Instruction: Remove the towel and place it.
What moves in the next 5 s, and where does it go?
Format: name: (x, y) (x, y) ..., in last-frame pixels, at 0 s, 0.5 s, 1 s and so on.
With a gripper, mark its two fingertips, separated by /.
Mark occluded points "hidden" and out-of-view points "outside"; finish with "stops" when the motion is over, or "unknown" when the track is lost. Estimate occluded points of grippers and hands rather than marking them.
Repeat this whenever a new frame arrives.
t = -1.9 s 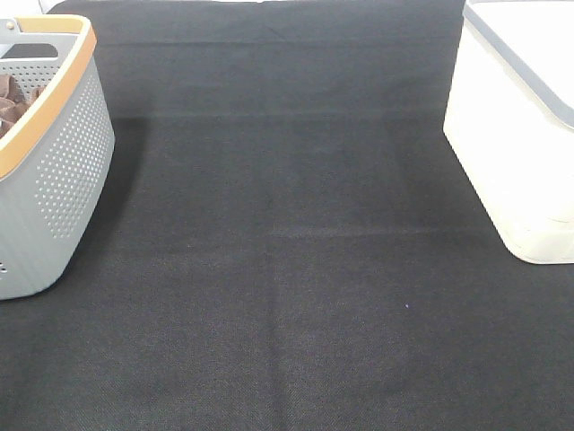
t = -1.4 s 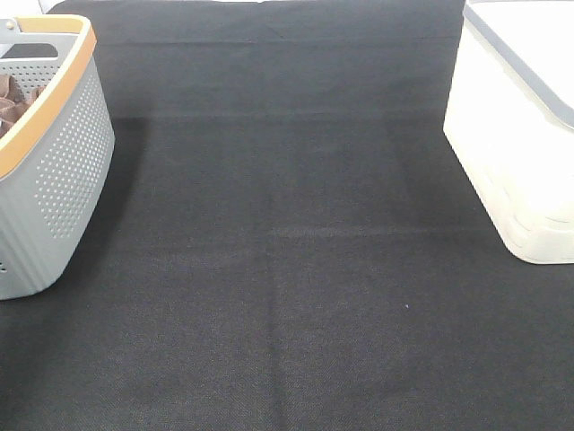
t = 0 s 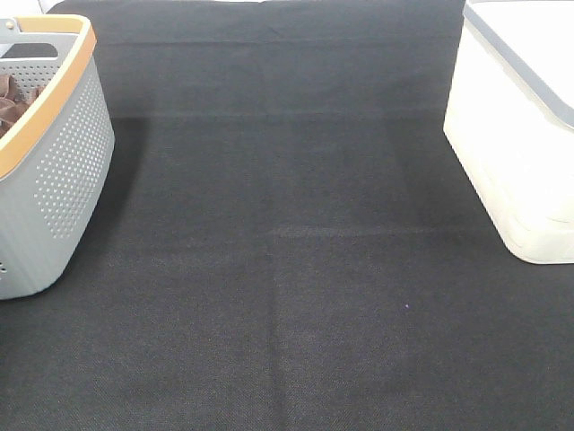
brown towel: (11, 108) (11, 108) (11, 108) (11, 108) (11, 108) (10, 105) (15, 72) (83, 51) (173, 38) (269, 31) (275, 58)
right gripper: outside outside outside outside outside outside outside outside outside (544, 125)/(553, 95) (456, 84)/(509, 38)

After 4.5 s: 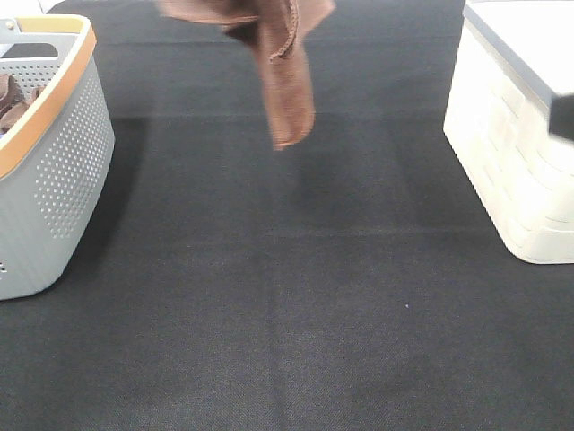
brown towel: (270, 28) (271, 59) (323, 49) (284, 62) (318, 51) (323, 66) (325, 67) (327, 68) (324, 74) (309, 98) (294, 121)
right gripper: (549, 129)/(553, 101) (465, 82)/(519, 36) (339, 118)/(387, 70) (327, 129)/(359, 110) (321, 131)/(337, 111) (320, 102)/(327, 88) (330, 98)/(335, 84) (340, 95)/(345, 82) (359, 87)/(363, 75) (400, 67)/(405, 55) (440, 48)/(447, 35)

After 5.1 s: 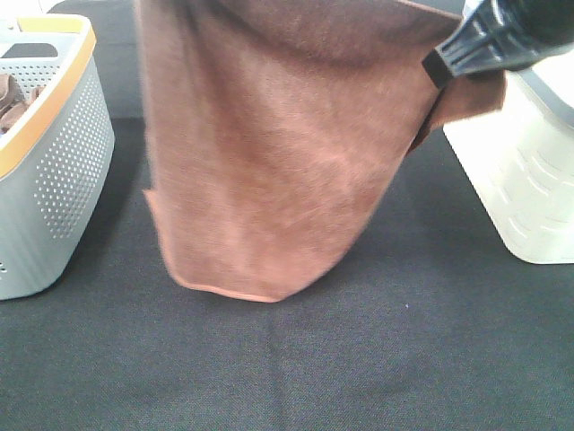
brown towel: (291, 124) (279, 95) (273, 47) (288, 68) (297, 112) (300, 153) (297, 180) (300, 192) (302, 207) (299, 228) (299, 235)
left gripper: outside outside outside outside (169, 119)/(180, 113) (166, 152)/(177, 146) (163, 209)/(175, 202) (169, 232)/(184, 226) (163, 214)/(192, 214) (142, 169)/(196, 181) (73, 133)/(131, 143)
right gripper: (446, 45)/(453, 32) (414, 14)/(422, 7) outside outside (408, 119)/(418, 114) (413, 150)/(424, 144) (419, 202)/(430, 195) (430, 231)/(442, 224) (430, 229)/(459, 220) (420, 208)/(477, 194) (457, 189)/(520, 176)

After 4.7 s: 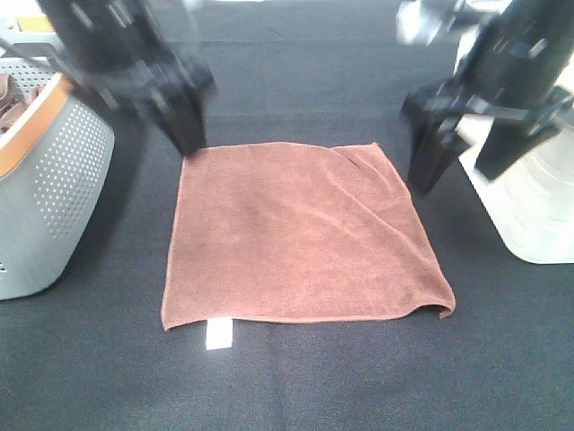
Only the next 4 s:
left gripper: (121, 138)/(192, 155) (30, 128)/(77, 132) outside outside outside outside outside outside outside
right gripper: (419, 191)/(485, 178) (491, 187)/(551, 174) outside outside outside outside outside outside outside

